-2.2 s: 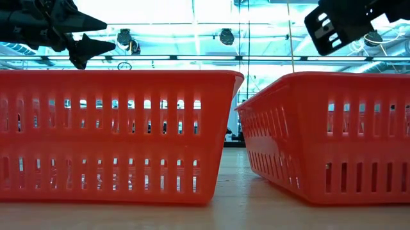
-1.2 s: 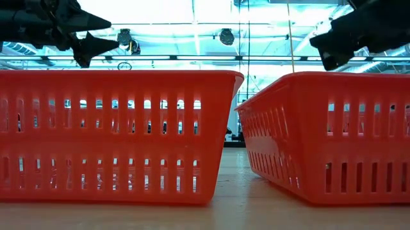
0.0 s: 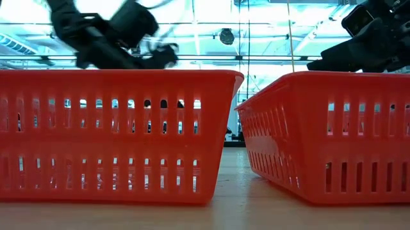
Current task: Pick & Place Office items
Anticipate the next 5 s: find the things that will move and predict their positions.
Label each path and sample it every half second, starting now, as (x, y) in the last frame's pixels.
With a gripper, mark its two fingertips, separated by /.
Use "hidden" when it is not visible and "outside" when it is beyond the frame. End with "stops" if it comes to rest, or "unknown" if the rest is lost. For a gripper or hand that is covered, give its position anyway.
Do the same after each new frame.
blue box: hidden hidden hidden hidden hidden hidden hidden hidden hidden (181, 76) (162, 61)
robot's left gripper: (189, 120)/(194, 121) (193, 134)/(197, 137) (195, 134)/(197, 139) (193, 150)/(195, 153) (177, 148)/(182, 142) (177, 125)/(176, 128) (175, 150)/(172, 156) (174, 155)/(172, 158) (174, 143)/(173, 144) (178, 87)/(176, 83) (168, 61)/(162, 54)
robot's right gripper: (320, 60)/(309, 70) (321, 60)/(309, 70) (320, 57)/(309, 68) (319, 52)/(308, 63) (319, 51)/(308, 62) (320, 52)/(308, 63) (321, 50)/(309, 61) (321, 50)/(309, 61) (321, 50)/(309, 62) (321, 50)/(309, 62) (327, 41)/(313, 54)

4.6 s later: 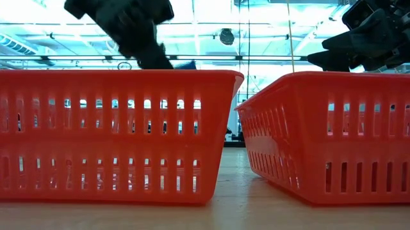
blue box: (181, 76) (157, 57) (135, 40) (123, 28) (114, 27) (108, 33) (102, 39) (100, 98) (97, 157) (100, 170) (102, 171)
robot's left gripper: (179, 76)/(175, 70) (163, 58)/(157, 51) (137, 43)/(129, 32) (123, 44)/(114, 29) (126, 18)/outside (125, 9)/outside (111, 61)/(91, 44) (105, 104)/(82, 94) (106, 105)/(79, 89) (100, 76)/(63, 39) outside
robot's right gripper: (321, 50)/(309, 62) (329, 41)/(315, 54) (340, 51)/(325, 63) (349, 51)/(334, 63) (350, 42)/(334, 54) (350, 41)/(334, 53) stops

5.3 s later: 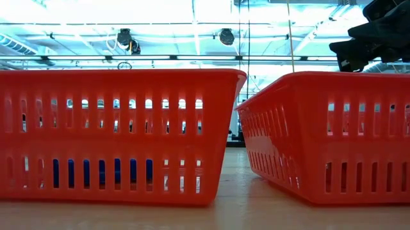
robot's left gripper: outside (185, 30)/(193, 22) (171, 73)/(183, 69) (167, 115)/(181, 112) (184, 133)/(198, 129) (184, 140)/(197, 134) (149, 123)/(164, 121) (136, 132)/(154, 130) (138, 145)/(160, 144) (143, 142)/(153, 147) (162, 129)/(164, 138)
robot's right gripper: (349, 38)/(333, 50) (349, 36)/(333, 49) (346, 39)/(331, 51) (338, 43)/(326, 54) stops

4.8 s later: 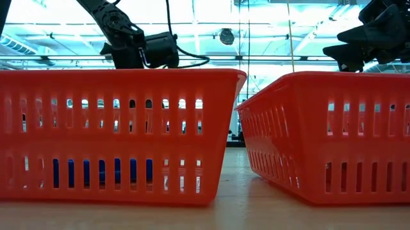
pink box: hidden hidden hidden hidden hidden (174, 105) (183, 72) (181, 75) (183, 71) (197, 69) (228, 68)
robot's left gripper: (151, 134)/(157, 142) (165, 137)/(165, 144) (162, 145)/(162, 150) (162, 146)/(163, 148) (167, 139)/(168, 141) (175, 113)/(175, 113) (189, 79)/(189, 76) (187, 83)/(188, 79) (189, 77)/(190, 72) (196, 75)/(197, 71) (235, 79)/(236, 76)
robot's right gripper: (339, 42)/(327, 54) (339, 43)/(327, 55) (339, 45)/(327, 57) (339, 45)/(327, 57) (338, 45)/(327, 57) (338, 48)/(327, 60) (322, 50)/(315, 60) (298, 58)/(294, 66) (265, 60)/(263, 69) (251, 60)/(250, 73) (246, 54)/(243, 69)

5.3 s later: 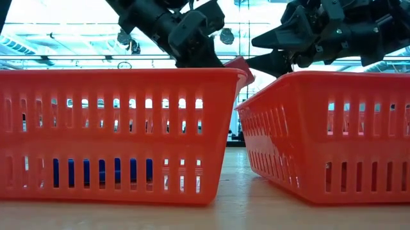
pink box: (234, 74) (234, 74) (234, 74) (234, 74) (234, 73) (237, 72) (242, 68) (246, 62) (249, 56) (250, 52) (266, 34)
robot's left gripper: (233, 87)/(233, 85) (233, 86)/(234, 84) (233, 87)/(234, 85) (233, 86)/(234, 84) (233, 86)/(235, 83) (234, 77)/(236, 72) (223, 43)/(220, 30) (166, 48)/(161, 39) (128, 53)/(122, 45) (119, 71)/(116, 63) (118, 83)/(117, 76)
robot's right gripper: (250, 50)/(245, 68) (237, 65)/(234, 80) (234, 72)/(232, 83) (234, 75)/(232, 81) (234, 77)/(233, 82) (237, 75)/(235, 80) (243, 75)/(241, 80) (250, 58)/(247, 64) (250, 58)/(247, 64) (251, 58)/(247, 64) (264, 24)/(257, 34)

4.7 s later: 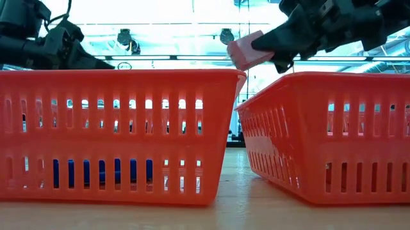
pink box: (250, 50) (276, 23) (311, 32) (313, 63) (316, 93) (322, 123) (324, 131) (324, 131) (324, 131) (324, 135) (327, 147)
robot's left gripper: (118, 78)/(115, 70) (118, 84)/(117, 77) stops
robot's right gripper: (252, 48)/(249, 56) (278, 19)/(268, 33) (308, 31)/(290, 52) (306, 66)/(291, 79) (308, 87)/(292, 98) (312, 88)/(291, 102) (328, 67)/(301, 88) (364, 42)/(325, 73) (312, 81)/(292, 96) (381, 71)/(340, 98) outside

